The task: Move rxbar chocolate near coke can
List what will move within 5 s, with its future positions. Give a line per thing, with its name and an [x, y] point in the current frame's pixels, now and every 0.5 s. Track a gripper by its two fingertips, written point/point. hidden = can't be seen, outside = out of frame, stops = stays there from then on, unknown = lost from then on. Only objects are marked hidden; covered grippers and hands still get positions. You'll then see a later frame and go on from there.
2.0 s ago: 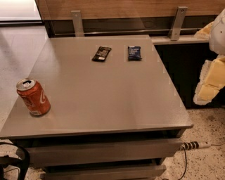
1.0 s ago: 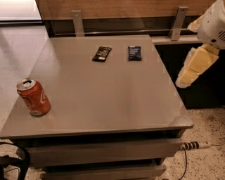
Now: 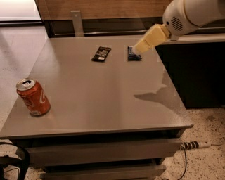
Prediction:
gripper with yellow fingers: [135, 51]/[167, 8] [126, 46]/[161, 7] [116, 41]/[155, 6] [102, 44]/[142, 16] [88, 47]/[130, 27] [82, 47]/[125, 29] [77, 46]/[120, 31] [77, 48]/[120, 34] [79, 50]/[121, 41] [80, 52]/[120, 46] [80, 54]/[119, 49]

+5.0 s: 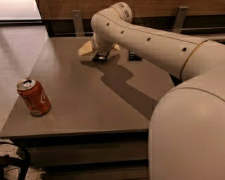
black chocolate rxbar: [102, 54] [101, 54] [101, 55] [100, 55] [99, 55] [95, 56] [94, 53] [97, 44] [104, 40] [114, 40] [119, 39]
gripper with yellow fingers: [80, 54]/[119, 49] [76, 57]/[114, 51] [76, 58]/[111, 52] [78, 58]/[109, 53] [80, 58]/[107, 53] [85, 57]/[102, 54] [87, 54]/[100, 51] [91, 44]/[103, 41] [97, 38]/[110, 36] [106, 38]/[118, 36] [111, 37]/[123, 34]

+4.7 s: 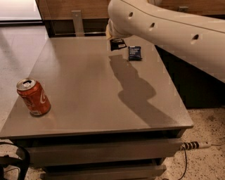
black chocolate rxbar: [116, 40] [121, 38] [122, 38] [121, 38] [120, 43] [115, 48] [104, 57] [95, 69] [91, 73] [87, 76] [78, 81]
gripper with yellow fingers: [108, 38]/[121, 35] [113, 36]/[124, 33] [114, 36]/[125, 32] [113, 36]/[124, 33] [111, 40]/[122, 37] [106, 46]/[116, 41] [96, 57]/[105, 51] [86, 69]/[96, 63] [82, 74]/[92, 67] [78, 77]/[87, 70] [69, 82]/[78, 75]

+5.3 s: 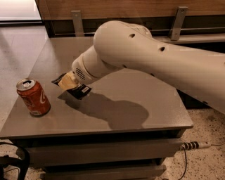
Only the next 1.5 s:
black chocolate rxbar: [71, 86] [68, 88] [67, 88] [71, 97]
gripper with yellow fingers: [61, 88]/[71, 80] [57, 90]/[68, 83] [57, 90]/[67, 83] [56, 91]/[73, 77]

